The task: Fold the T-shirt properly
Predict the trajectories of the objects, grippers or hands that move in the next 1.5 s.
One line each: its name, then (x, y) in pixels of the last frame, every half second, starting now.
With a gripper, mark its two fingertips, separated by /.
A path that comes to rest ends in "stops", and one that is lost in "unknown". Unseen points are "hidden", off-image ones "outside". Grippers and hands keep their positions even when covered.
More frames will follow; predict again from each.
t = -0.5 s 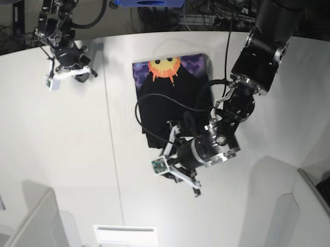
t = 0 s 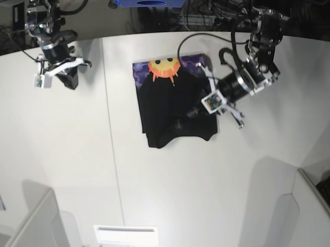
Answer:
robot's left gripper: (191, 119)/(191, 119) (199, 59)/(199, 59) (211, 12)/(211, 12) outside
robot's right gripper: (71, 92)/(71, 92) (72, 62)/(72, 62) (75, 14)/(74, 15) outside

